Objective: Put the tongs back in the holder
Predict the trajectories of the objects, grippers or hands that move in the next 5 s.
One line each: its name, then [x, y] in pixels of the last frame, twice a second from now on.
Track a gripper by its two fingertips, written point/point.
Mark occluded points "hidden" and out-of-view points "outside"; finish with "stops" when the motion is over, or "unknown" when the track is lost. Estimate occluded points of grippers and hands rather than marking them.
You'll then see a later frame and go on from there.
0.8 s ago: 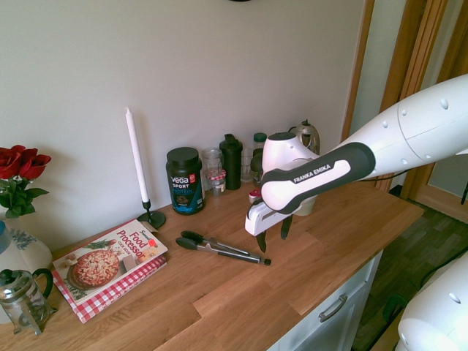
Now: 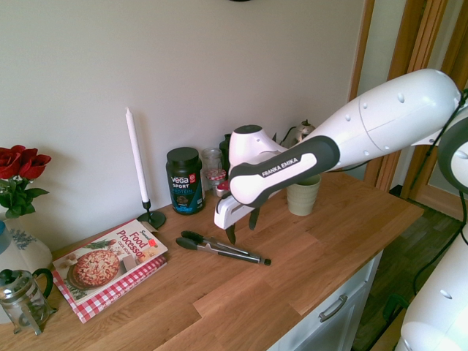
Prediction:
metal tongs with black tips: [219, 248] [219, 248] [219, 248] [219, 248] [220, 248] [220, 249] [221, 250] [220, 241] [219, 225] [222, 210] [225, 195]
robot gripper: [233, 244]/[252, 230] [208, 247]/[224, 231] [197, 251]/[212, 234] [194, 256]/[208, 240] [194, 257]/[205, 243] [198, 254]/[204, 245] [201, 252]/[204, 247] [202, 239]/[204, 234] [203, 219]/[206, 215] [210, 202]/[212, 198] [216, 186]/[219, 182]

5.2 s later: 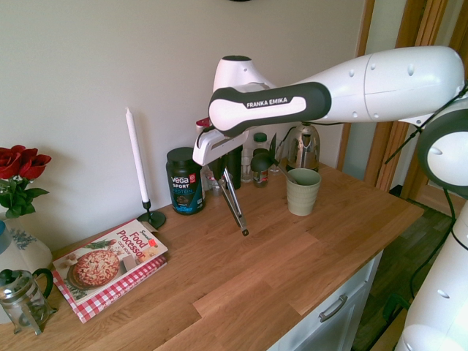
metal tongs with black tips: [227, 190] [233, 152] [243, 115] [265, 102] [294, 102] [297, 125] [301, 143] [298, 156] stops
robot gripper: [218, 180]/[221, 177] [225, 140]/[228, 138] [236, 104]/[239, 102] [258, 89]/[261, 86] [286, 88]/[289, 86] [290, 113]/[293, 111] [294, 131]/[296, 129] [292, 145]/[294, 143] [290, 146]/[294, 144] [287, 146]/[295, 144] [285, 147]/[295, 144]

